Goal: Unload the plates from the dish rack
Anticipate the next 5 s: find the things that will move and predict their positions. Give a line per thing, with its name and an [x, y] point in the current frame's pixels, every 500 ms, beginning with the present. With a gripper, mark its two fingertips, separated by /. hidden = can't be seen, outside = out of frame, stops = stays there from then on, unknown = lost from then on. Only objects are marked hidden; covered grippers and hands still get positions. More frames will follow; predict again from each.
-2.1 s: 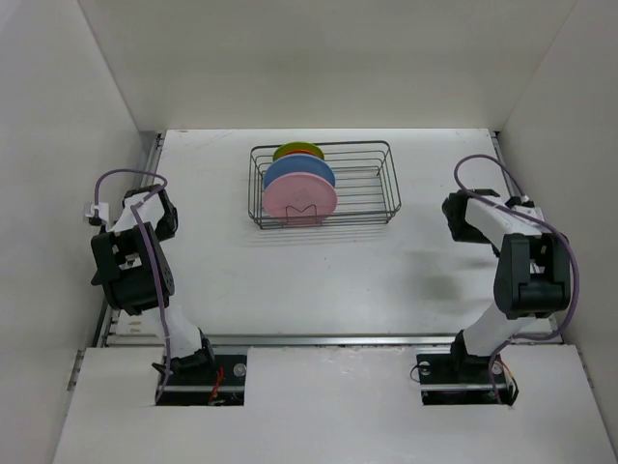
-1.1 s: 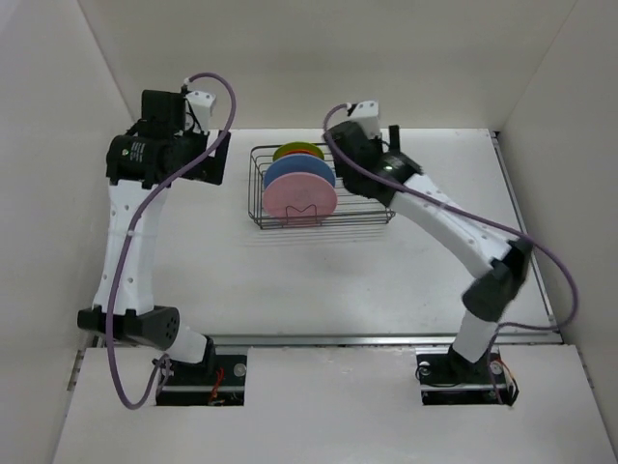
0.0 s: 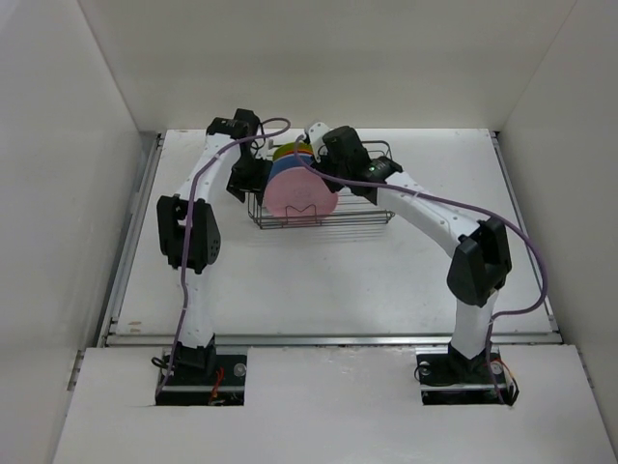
pink plate: [300, 195] [298, 196] [299, 175] [301, 164] [317, 283] [313, 298] stops
blue plate: [298, 180] [298, 180] [297, 184] [296, 186] [296, 186] [297, 178] [301, 172] [302, 154] [315, 209] [324, 281] [318, 297]
robot's left gripper: [246, 201]/[261, 203] [239, 193]/[256, 195] [231, 187]/[249, 190] [230, 182]/[248, 185] [259, 163]/[279, 172] [268, 165]/[271, 167] [268, 166]/[271, 167] [259, 146]/[262, 147] [277, 200]/[280, 201] [297, 274]/[302, 281] [271, 229]/[294, 247]
robot's right gripper: [327, 176]/[327, 176] [320, 180]/[324, 176] [330, 163]/[330, 163] [343, 143]/[343, 142] [352, 282]/[352, 282] [342, 286]/[354, 282] [338, 268]/[350, 264] [337, 257]/[350, 253] [383, 213]/[406, 215] [393, 221]/[419, 226] [394, 181]/[422, 190]

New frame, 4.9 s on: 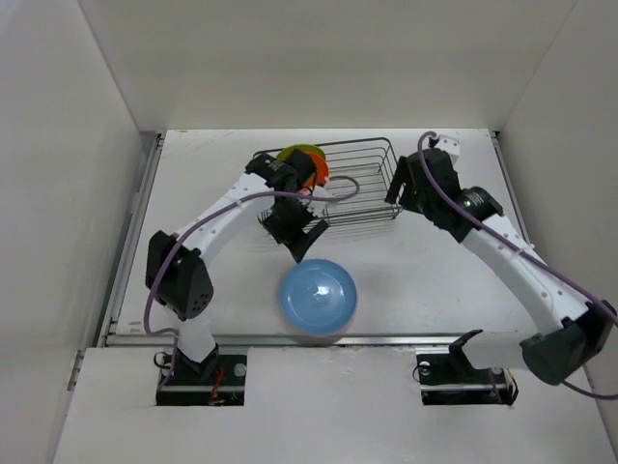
orange plate: [303, 174] [303, 173] [304, 168] [306, 163] [306, 162] [306, 162] [305, 159] [302, 139] [334, 177] [373, 232] [392, 273]
green plate: [301, 162] [302, 161] [304, 156] [306, 152] stops
robot's left gripper: [281, 242]/[300, 260] [237, 196]/[268, 203] [234, 196]/[259, 197] [249, 198]/[261, 198] [245, 201]/[265, 201] [237, 195]/[259, 195] [233, 197]/[256, 197] [233, 200]/[256, 201] [227, 197]/[252, 199] [242, 146]/[267, 154] [231, 169]/[258, 177]
robot's right gripper: [393, 191]/[421, 198] [397, 175]/[416, 179] [398, 196]/[398, 196] [403, 178]/[403, 178] [377, 153]/[399, 151] [322, 158]/[333, 152] [319, 153]/[323, 151] [322, 150]/[322, 150] [331, 100]/[331, 100] [398, 247]/[398, 247] [412, 283]/[414, 284]

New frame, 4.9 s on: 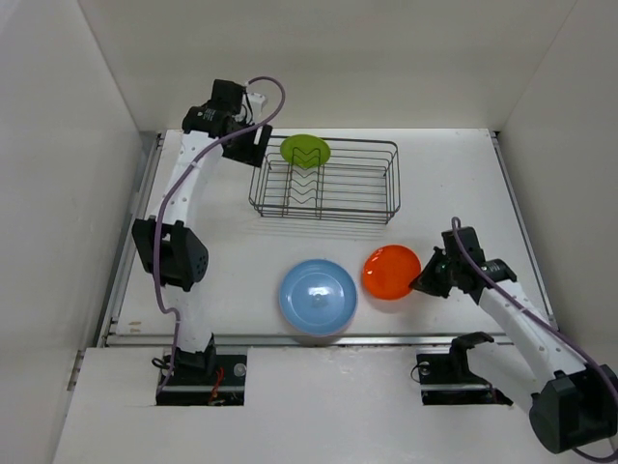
green plate: [305, 151] [305, 151] [305, 151] [305, 151] [304, 149] [300, 137] [308, 108] [364, 129] [395, 255] [393, 276] [395, 272]
wire dish rack: [325, 179] [325, 179] [325, 179] [325, 179] [323, 181] [304, 186] [298, 186] [298, 186] [312, 177] [305, 170] [304, 171]
robot's left gripper: [234, 157]/[261, 165] [217, 180]/[244, 187] [210, 180]/[239, 188] [210, 184]/[239, 191] [209, 193]/[237, 200] [216, 192]/[243, 197] [213, 160]/[245, 167] [217, 166]/[239, 170] [241, 179]/[245, 179] [238, 184]/[241, 183] [233, 191]/[238, 190]
robot's right gripper: [412, 285]/[412, 285] [404, 283]/[421, 296] [399, 188]/[428, 196] [322, 128]/[343, 120] [312, 139]/[317, 136] [316, 133]/[317, 132] [327, 104]/[327, 104] [387, 132]/[387, 132] [414, 261]/[415, 261] [404, 274]/[422, 288] [409, 259]/[429, 273]

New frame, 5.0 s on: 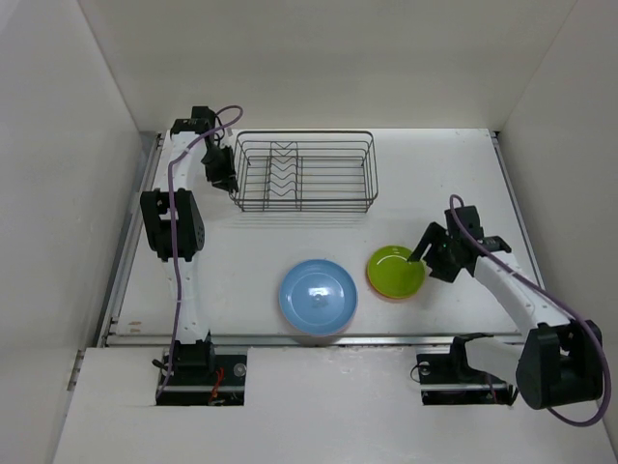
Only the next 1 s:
robot's left gripper: [233, 191]/[238, 190] [203, 174]/[232, 171] [96, 189]/[139, 174]
robot's right gripper: [409, 259]/[429, 273] [472, 172]/[504, 194] [558, 199]/[593, 235]

